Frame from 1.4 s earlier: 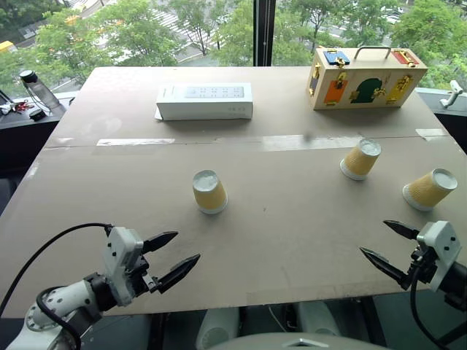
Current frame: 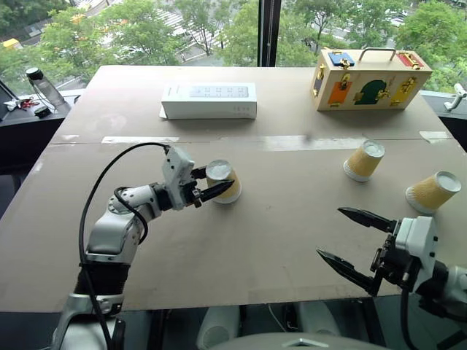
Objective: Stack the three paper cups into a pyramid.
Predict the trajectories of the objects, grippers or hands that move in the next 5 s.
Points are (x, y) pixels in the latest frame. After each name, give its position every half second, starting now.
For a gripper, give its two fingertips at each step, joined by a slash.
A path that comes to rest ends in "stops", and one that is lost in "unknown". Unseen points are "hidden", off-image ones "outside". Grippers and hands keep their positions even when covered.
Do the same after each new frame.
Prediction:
yellow paper cup: (224, 182) (252, 177) (258, 178) stops
yellow paper cup: (360, 160) (360, 160) (360, 160) (360, 160) (360, 160) (360, 160) (340, 157) (315, 167) (291, 177) (287, 181) (288, 183)
left gripper: (217, 167)/(234, 180) (249, 162)/(264, 178) (258, 161)/(271, 178) (243, 159)/(257, 178) (232, 171)/(244, 201) (231, 184)/(242, 217) (220, 187)/(233, 218) (204, 194)/(220, 225) (189, 201)/(207, 233) (202, 195)/(217, 229) (229, 184)/(239, 224)
right gripper: (338, 209)/(317, 249) (352, 208)/(324, 243) (357, 208)/(327, 240) (380, 196)/(345, 219) (393, 160)/(362, 167) (374, 145)/(348, 150) (356, 147)/(332, 151) (328, 153)/(307, 164) (299, 159)/(282, 177) (313, 157)/(293, 180) (366, 146)/(336, 168)

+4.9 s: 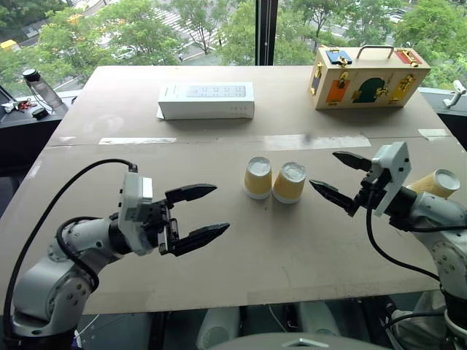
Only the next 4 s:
yellow paper cup: (429, 190) (430, 190) (431, 190) (432, 189) (377, 176) (321, 162) (278, 153) (280, 154) (282, 155)
left gripper: (217, 187)/(230, 224) (236, 184)/(245, 224) (244, 182)/(252, 224) (251, 182)/(259, 224) (220, 186)/(232, 222) (190, 191)/(206, 221) (166, 193)/(185, 219) (160, 184)/(180, 205) (153, 174)/(174, 190)
right gripper: (332, 153)/(309, 181) (391, 153)/(363, 171) (423, 163)/(397, 175) (448, 171)/(424, 177) (390, 156)/(368, 169) (331, 140)/(312, 160) (285, 130)/(268, 155) (316, 152)/(299, 179) (346, 174)/(330, 203)

